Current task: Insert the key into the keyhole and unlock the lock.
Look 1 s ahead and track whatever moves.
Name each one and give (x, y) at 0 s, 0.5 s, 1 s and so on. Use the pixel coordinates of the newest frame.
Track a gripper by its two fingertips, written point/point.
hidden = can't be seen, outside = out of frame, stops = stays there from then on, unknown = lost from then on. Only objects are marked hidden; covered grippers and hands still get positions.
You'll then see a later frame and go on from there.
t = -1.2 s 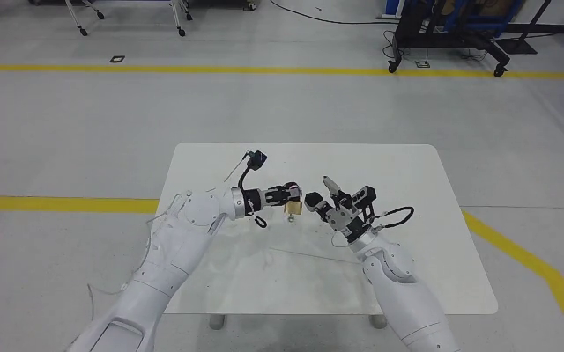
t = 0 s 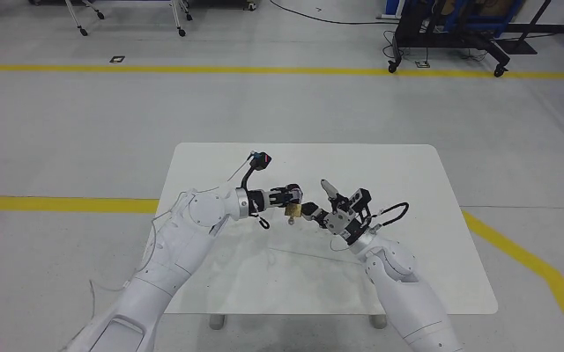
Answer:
brass padlock with key: (293, 208) (300, 219) (303, 220)
robot's left gripper: (304, 193)/(304, 193) (304, 198)/(305, 198) (304, 219)/(307, 219)
robot's right gripper: (326, 179)/(303, 207) (373, 165)/(335, 194) (379, 164)/(340, 192)

